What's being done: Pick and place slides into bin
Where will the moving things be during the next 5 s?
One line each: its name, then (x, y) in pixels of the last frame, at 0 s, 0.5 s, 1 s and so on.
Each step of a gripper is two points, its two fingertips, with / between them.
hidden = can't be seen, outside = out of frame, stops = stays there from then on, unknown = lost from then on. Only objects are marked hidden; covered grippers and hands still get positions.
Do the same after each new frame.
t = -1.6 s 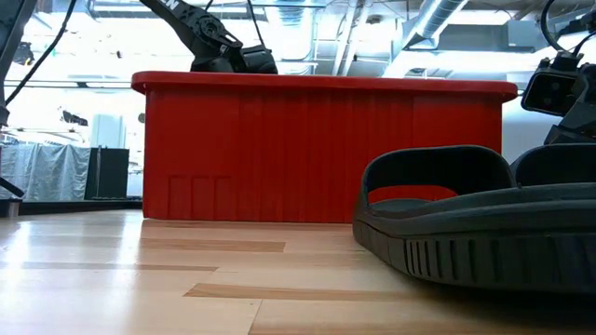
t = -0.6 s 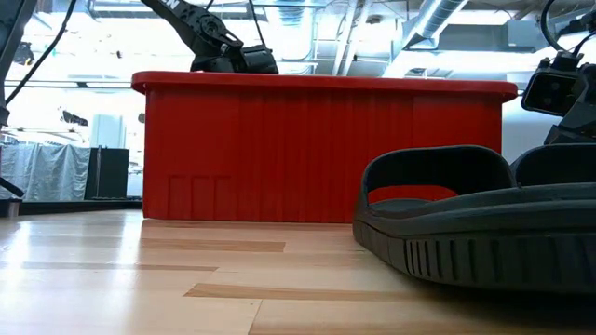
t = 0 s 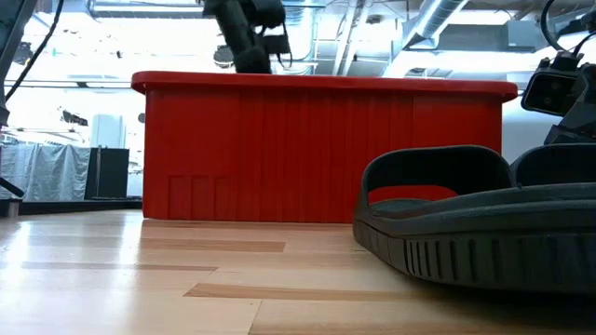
robot's left gripper: (274, 108)/(273, 108) (288, 37)/(289, 33) outside outside outside outside outside outside (113, 40)/(104, 30) (114, 43)/(106, 31) (29, 34)/(6, 16)
robot's right gripper: (560, 134)/(546, 155) (560, 134)/(546, 156) (560, 134)/(546, 155) (560, 134)/(546, 155) (560, 134)/(546, 156) (560, 134)/(547, 156) (560, 134)/(546, 156) (560, 134)/(546, 155) (558, 134)/(545, 155) (513, 101)/(508, 124) outside

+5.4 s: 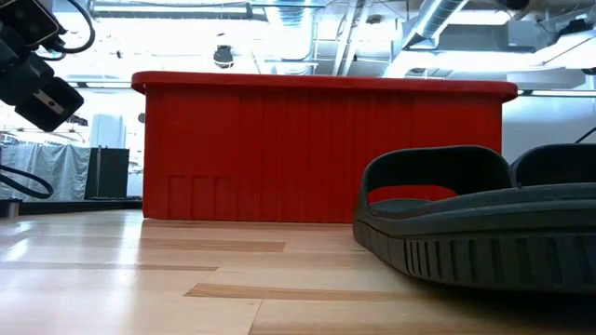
robot's left gripper: (29, 74)/(9, 58) (26, 104)/(7, 91) (18, 133)/outside (15, 143)/outside stops

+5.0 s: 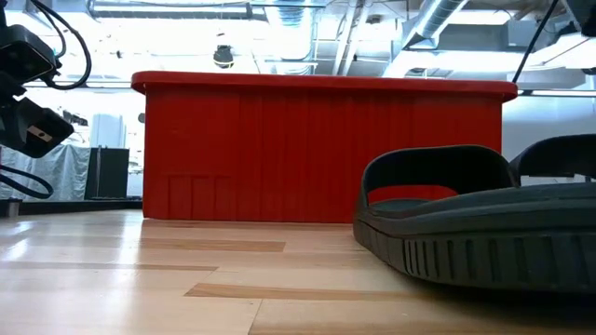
black slide sandal: (564, 178) (566, 184) (567, 190) (590, 184) (568, 112) (487, 64) (390, 22) (365, 25) (378, 68) (399, 111) (447, 126)
robot's right gripper: outside outside outside outside outside outside outside outside outside (378, 3)/(378, 3) (380, 32)/(380, 32)

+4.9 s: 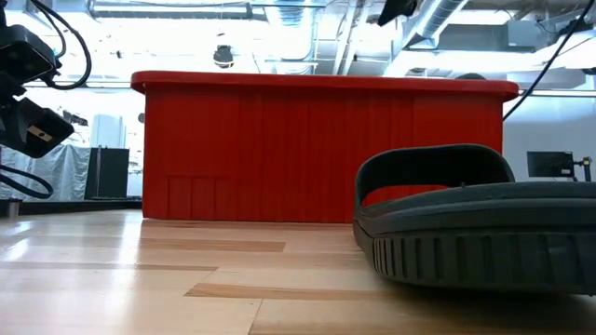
robot's right gripper: (379, 26)/(379, 26) (390, 37)/(390, 37) (397, 14)/(396, 20) outside (482, 23)/(471, 35) (470, 41)/(458, 49) (476, 55)/(463, 62) (480, 74)/(466, 76) (480, 76)/(465, 79) (479, 78)/(463, 81) (474, 90)/(462, 92)

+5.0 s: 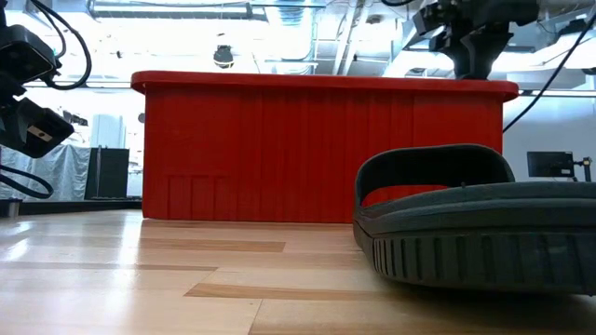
black slide sandal: (447, 126) (438, 120) (428, 114) hidden hidden hidden hidden hidden hidden hidden hidden
robot's right gripper: (474, 90)/(462, 92) (469, 92)/(466, 93) (445, 71)/(444, 71) (431, 96)/(431, 94) (417, 122)/(416, 120) (396, 124)/(396, 122) (398, 128)/(398, 126) (408, 138)/(408, 136) (412, 144)/(412, 142) stops

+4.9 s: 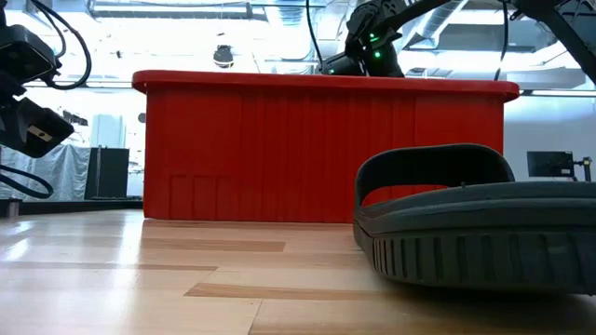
robot's right gripper: (411, 147)/(410, 144) (414, 149)/(410, 143) (415, 150)/(410, 143) (415, 149)/(410, 142) (394, 134)/(391, 130) (379, 97)/(379, 94) outside/(401, 5) outside outside outside (447, 41)/(425, 60)

